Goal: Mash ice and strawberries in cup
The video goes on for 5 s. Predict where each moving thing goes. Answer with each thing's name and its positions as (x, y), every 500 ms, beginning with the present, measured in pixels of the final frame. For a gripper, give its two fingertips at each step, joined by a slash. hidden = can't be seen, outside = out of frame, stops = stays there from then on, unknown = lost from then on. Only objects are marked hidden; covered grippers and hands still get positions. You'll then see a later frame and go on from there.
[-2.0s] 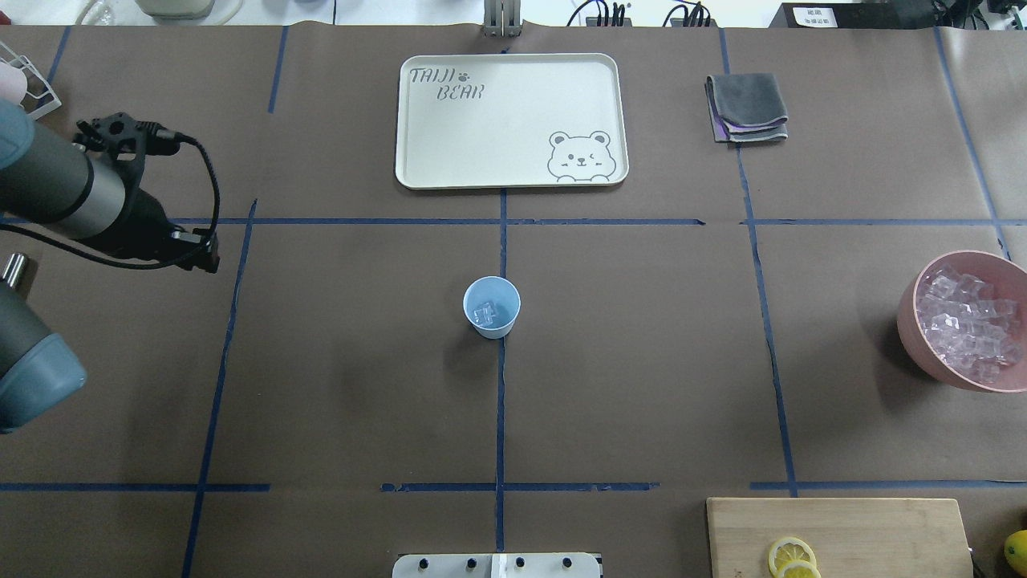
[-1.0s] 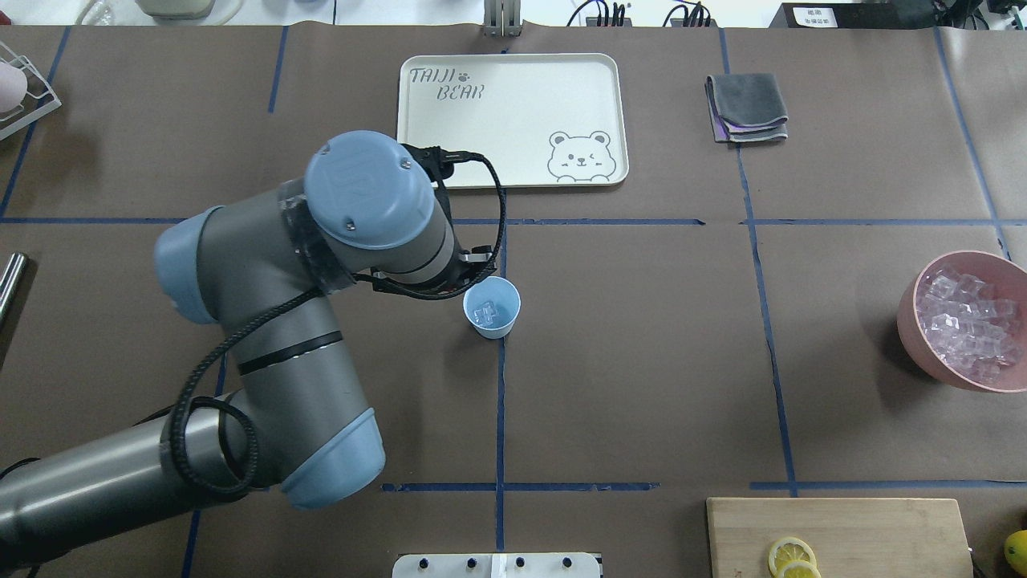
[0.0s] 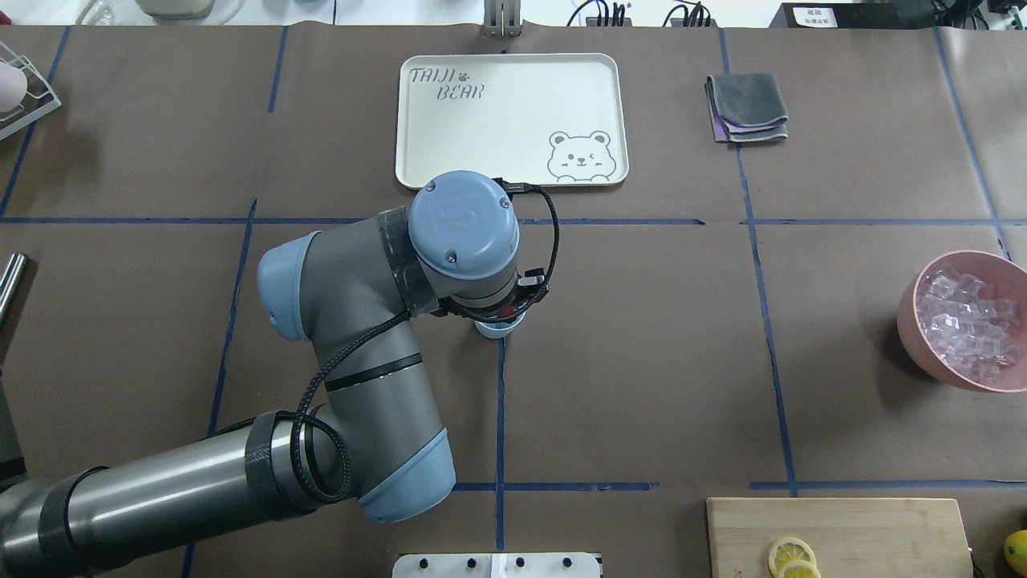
steel muddler with black tip: (6, 289) (6, 289) hidden (6, 289) (6, 289) (6, 289) (6, 289) (6, 289) (6, 289) (7, 290) (36, 259)
robot's left gripper: (470, 309)/(511, 304) (416, 298)/(483, 297) (227, 245)/(292, 257) (3, 221)/(67, 239) outside/(1, 261) outside/(2, 269) outside/(3, 272) outside/(25, 277) outside/(34, 287) (1, 285)/(26, 289) (24, 268)/(39, 272)

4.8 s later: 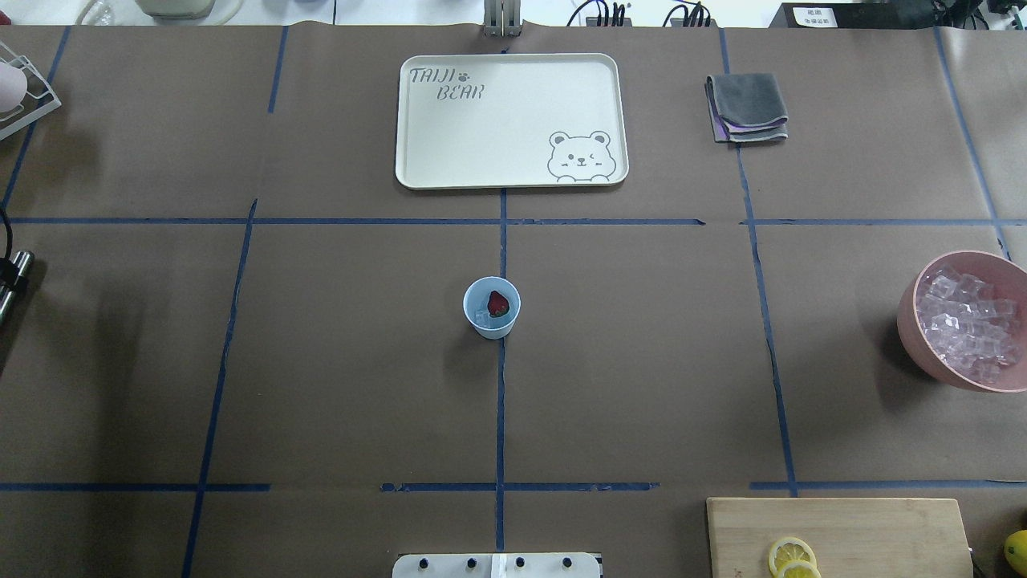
red strawberry: (497, 303) (497, 303) (497, 303) (497, 303) (497, 303) (497, 303) (497, 303) hidden hidden hidden (481, 324)
steel muddler with black tip: (8, 291) (66, 226) (142, 168) (266, 141) (425, 178) (499, 222) (501, 244) (500, 281) (503, 294) (507, 278) (492, 226)
robot's left gripper: (10, 283)/(26, 286) (57, 224)/(71, 231) (166, 114)/(178, 126) (293, 95)/(301, 112) (451, 151)/(458, 173) (515, 189)/(523, 214) (510, 219)/(518, 242) (505, 254)/(513, 275) (508, 282)/(516, 303) (511, 229)/(521, 249) (488, 166)/(501, 186)

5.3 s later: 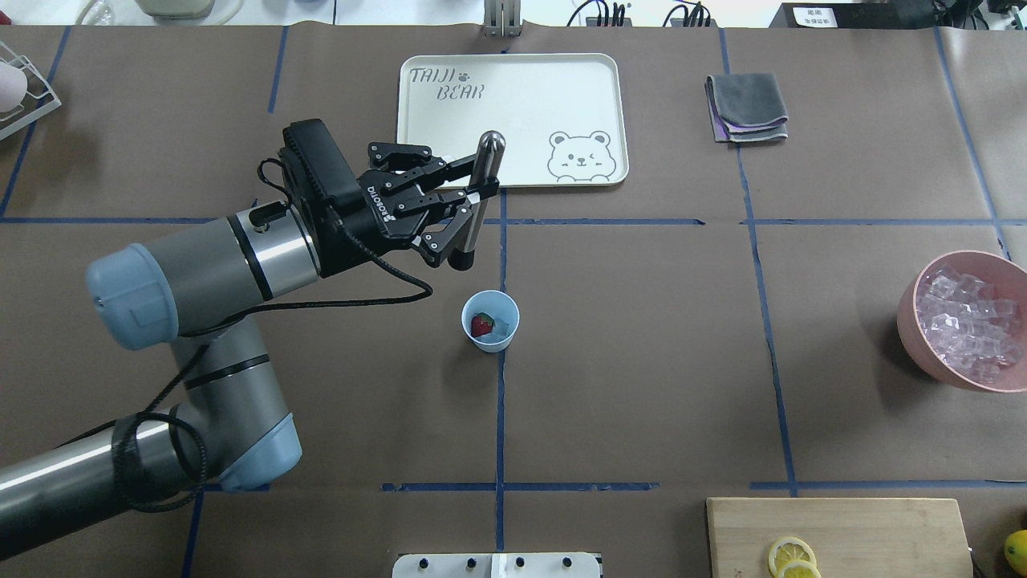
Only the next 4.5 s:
steel muddler with black tip: (475, 201) (406, 247) (243, 256) (67, 260) hidden hidden hidden (3, 294) stops
robot's left gripper: (466, 169)/(481, 187) (380, 233)/(395, 248) (190, 254)/(209, 263) (13, 267)/(36, 272) outside/(3, 285) outside outside/(10, 296) outside outside outside

